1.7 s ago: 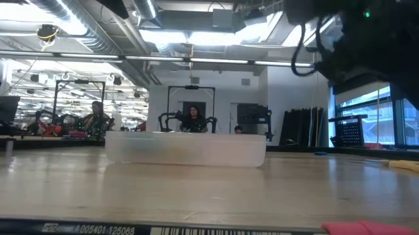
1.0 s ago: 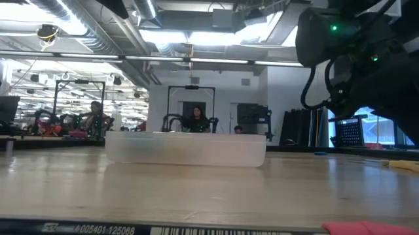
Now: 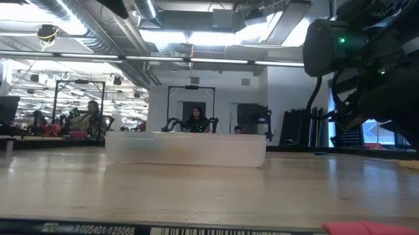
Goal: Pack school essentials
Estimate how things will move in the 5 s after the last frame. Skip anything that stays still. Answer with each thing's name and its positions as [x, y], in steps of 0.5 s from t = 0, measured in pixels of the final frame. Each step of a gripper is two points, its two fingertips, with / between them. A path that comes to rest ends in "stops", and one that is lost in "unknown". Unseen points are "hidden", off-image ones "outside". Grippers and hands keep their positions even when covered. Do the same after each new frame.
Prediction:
yellow-handled scissors: [409, 164] [400, 163] [383, 153] [336, 109] [287, 79] [231, 81] [210, 103] [211, 113] [212, 116] [208, 118] [204, 122]
robot's left gripper: [126, 18]/outside [126, 18]/outside [126, 18]/outside [126, 18]/outside [126, 18]/outside [125, 18]/outside [122, 19]/outside [121, 20]/outside [120, 20]/outside [117, 17]/outside [117, 17]/outside
robot's right gripper: outside outside [399, 166]/[399, 166] [346, 110]/[346, 111] [303, 68]/[302, 69] [234, 76]/[233, 77] [223, 102]/[221, 103] [244, 123]/[242, 123] [241, 122]/[239, 123] [237, 122]/[235, 122] [239, 134]/[237, 135]

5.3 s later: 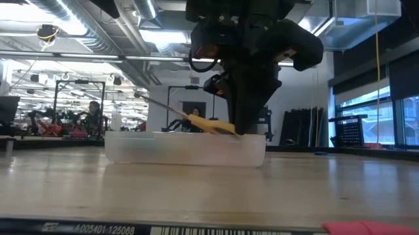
yellow-handled scissors: [204, 123] [199, 132] [199, 132] [199, 132] [200, 137] [199, 139] stops
robot's left gripper: [117, 17]/outside [117, 17]/outside [117, 17]/outside [117, 17]/outside [117, 17]/outside [117, 17]/outside [106, 10]/outside outside outside outside outside
robot's right gripper: [237, 134]/[234, 134] [237, 134]/[232, 135] [237, 134]/[232, 135] [238, 134]/[233, 135] [239, 133]/[233, 134] [236, 111]/[230, 113] [262, 53]/[256, 62] outside outside outside outside

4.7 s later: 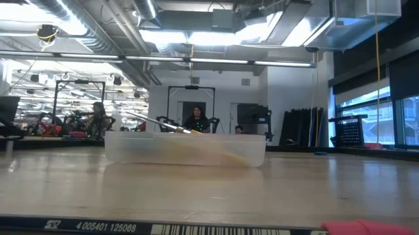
dark pencil with pink eraser cap: [196, 230] [196, 230] [196, 230] [196, 230] [191, 233] [180, 228] [157, 208] [152, 176] [163, 142] [175, 109] [185, 104]
robot's right gripper: outside outside outside/[329, 168] outside/[332, 210] outside outside [284, 212]/[281, 209] [252, 165]/[250, 164] [227, 63]/[227, 66] [235, 90]/[234, 90] [239, 97]/[238, 97]

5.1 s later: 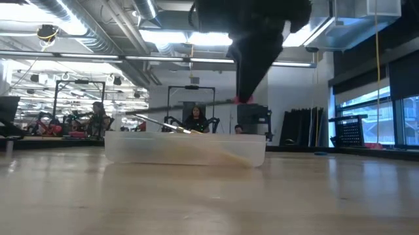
dark pencil with pink eraser cap: [186, 106] [183, 116] [185, 122] [186, 141] [187, 152] stops
robot's left gripper: outside outside outside outside outside outside [91, 9]/outside [104, 16]/outside [117, 20]/[129, 4] [119, 29]/[136, 19] [118, 32]/[137, 24]
robot's right gripper: [241, 102]/[240, 102] [239, 115]/[238, 114] [234, 116]/[233, 116] [235, 116]/[233, 116] [229, 63]/[229, 67] [233, 43]/[233, 46] [232, 64]/[230, 67] [232, 70]/[232, 73] [233, 83]/[230, 85] [233, 114]/[228, 114] [234, 141]/[229, 140]

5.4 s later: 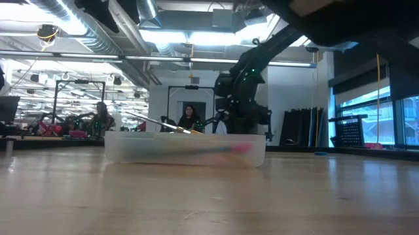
robot's right gripper: [234, 146]/[229, 146] [235, 153]/[230, 153] [233, 153]/[231, 153] [232, 153]/[232, 153] [228, 152]/[228, 152] [227, 149]/[227, 149] [229, 149]/[229, 149] [230, 148]/[228, 148] [230, 155]/[226, 154] stops

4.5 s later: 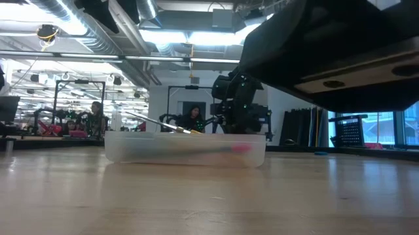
robot's right gripper: [227, 155]/[227, 155] [227, 155]/[227, 155] [222, 151]/[222, 151] [221, 149]/[218, 149] [223, 154]/[220, 153] [224, 155]/[224, 155] [226, 150]/[226, 150] [223, 135]/[223, 135] [206, 123]/[206, 123] [178, 111]/[177, 111] [181, 123]/[180, 122]

